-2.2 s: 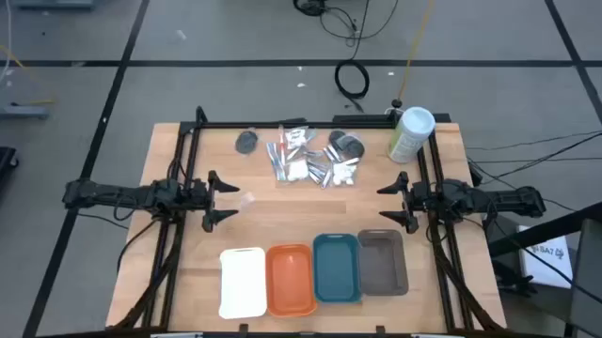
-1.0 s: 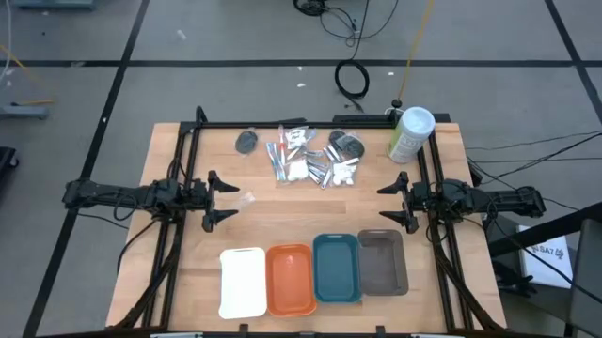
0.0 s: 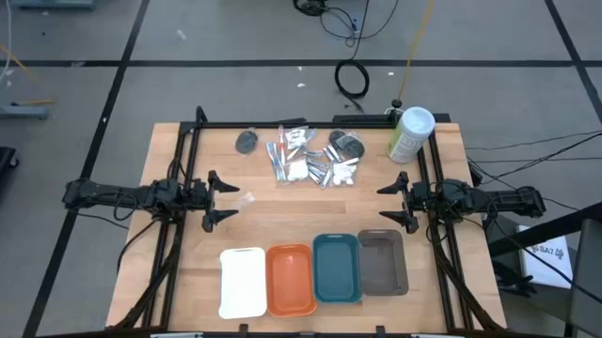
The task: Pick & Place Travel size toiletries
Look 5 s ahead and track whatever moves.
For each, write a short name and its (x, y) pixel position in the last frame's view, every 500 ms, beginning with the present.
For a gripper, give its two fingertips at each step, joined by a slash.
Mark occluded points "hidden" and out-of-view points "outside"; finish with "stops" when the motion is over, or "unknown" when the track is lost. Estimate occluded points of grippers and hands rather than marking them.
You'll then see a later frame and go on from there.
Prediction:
robot's right gripper: (376, 215)/(374, 196) (377, 214)/(374, 195) (394, 202)/(387, 182) (382, 208)/(377, 190) (377, 191)/(379, 174) (350, 169)/(361, 153) (340, 172)/(349, 158) (337, 176)/(346, 162) (337, 179)/(346, 165) (338, 178)/(345, 168) (340, 174)/(342, 171)

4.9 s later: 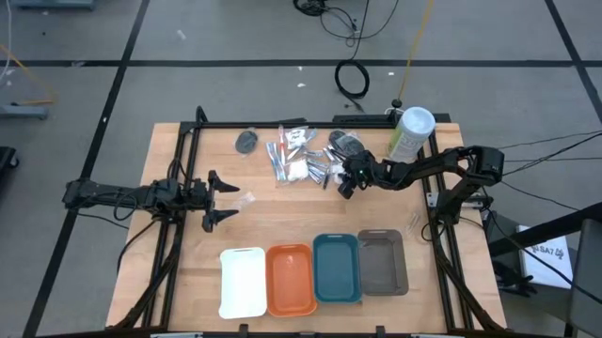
bag of white cotton balls: (340, 173) (339, 173) (335, 174) (333, 182) (342, 209) (365, 242) (375, 254) stops
robot's right gripper: (340, 175)/(343, 170) (337, 173)/(338, 171) (333, 171)/(334, 168) (332, 180)/(332, 177) (342, 209)/(342, 206) (371, 244)/(370, 241) (377, 256)/(375, 253) (381, 258)/(375, 247) (372, 235)/(367, 218) (354, 185)/(360, 172) (358, 171)/(367, 161)

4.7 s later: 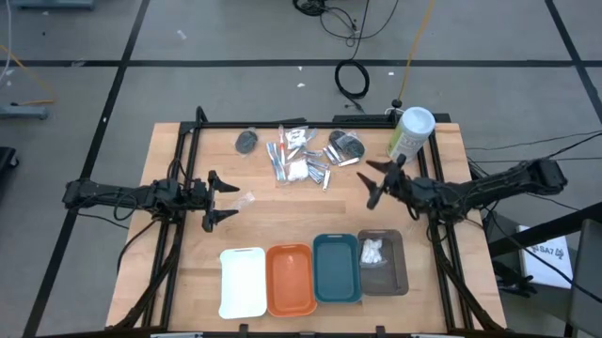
bag of black pads: (352, 147) (352, 147) (351, 147) (350, 147) (348, 146) (343, 148) (327, 163) (328, 213) (338, 257) (337, 268) (336, 269)
robot's right gripper: (357, 172)/(365, 161) (350, 167)/(359, 156) (345, 150)/(355, 142) (346, 156)/(354, 149) (349, 153)/(351, 152) (347, 149)/(347, 149) (333, 164)/(333, 164) (336, 216)/(336, 216) (352, 259)/(352, 259) (354, 261)/(351, 257) (338, 229)/(337, 217)

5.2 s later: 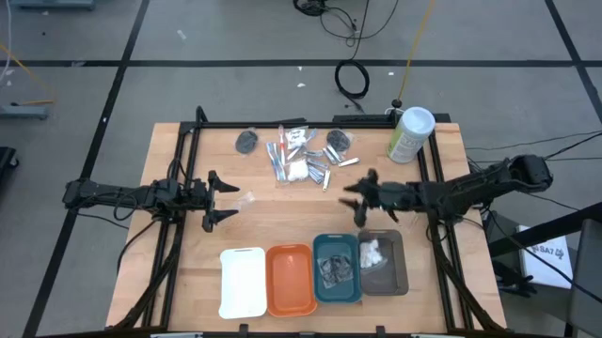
bag of black pads: (339, 140) (339, 140) (339, 140) (339, 140) (339, 139) (339, 138) (331, 140) (322, 170) (325, 203) (330, 235) (336, 268)
robot's right gripper: (339, 197)/(343, 188) (339, 155)/(348, 145) (333, 141)/(342, 133) (334, 148)/(343, 140) (340, 149)/(342, 147) (341, 145)/(341, 145) (332, 145)/(332, 145) (325, 178)/(325, 178) (327, 223)/(327, 223) (344, 263)/(344, 263) (344, 273)/(342, 268)

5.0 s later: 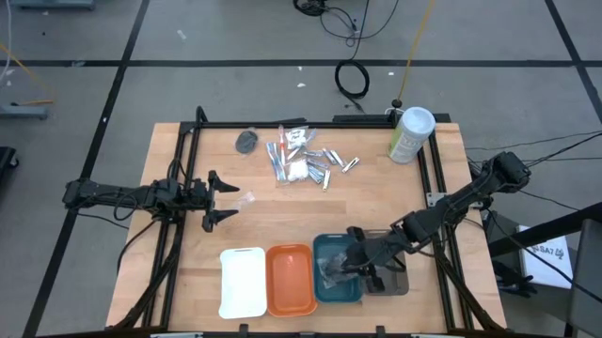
bag of black pads: (246, 142) (246, 142) (246, 142) (246, 142) (246, 142) (246, 142) (246, 142) (246, 142) (250, 146) (268, 162) (286, 178)
robot's left gripper: (241, 191)/(240, 212) (241, 191)/(240, 212) (241, 190)/(239, 211) (235, 171)/(239, 188) (224, 148)/(238, 159) (231, 130)/(248, 137) (242, 139)/(257, 145) (244, 147)/(253, 151) (252, 146)/(252, 146) (269, 148)/(269, 148) (290, 185)/(290, 185)
robot's right gripper: (344, 273)/(342, 268) (340, 254)/(335, 241) (343, 202)/(343, 190) (345, 179)/(347, 168) (341, 175)/(343, 164) (337, 174)/(339, 164) (337, 174)/(339, 164) (337, 174)/(339, 164) (337, 174)/(339, 164) (337, 174)/(339, 163) (317, 182)/(320, 162)

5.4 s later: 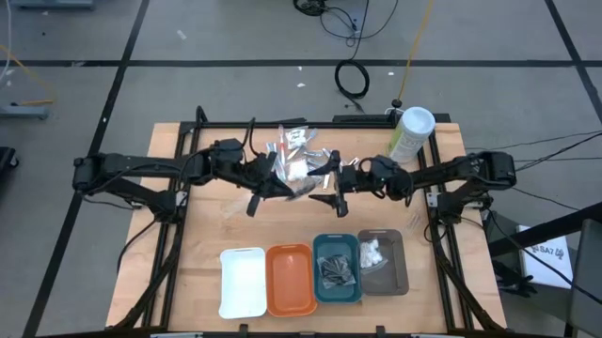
bag of black pads: (300, 191) (306, 196) (312, 201) (320, 225) (328, 250) (332, 267) stops
robot's left gripper: (294, 193)/(294, 193) (295, 189)/(295, 189) (286, 158)/(288, 167) (268, 133)/(278, 148) (268, 134)/(278, 148) (267, 134)/(278, 149) (278, 140)/(288, 153) (297, 135)/(306, 145) (293, 134)/(303, 144) (290, 151)/(296, 164) (292, 164)/(297, 177)
robot's right gripper: (309, 195)/(307, 174) (308, 194)/(308, 190) (317, 200)/(316, 199) (335, 261)/(334, 259) (340, 272)/(337, 268) (347, 277)/(337, 265) (338, 249)/(330, 235) (332, 226)/(328, 212) stops

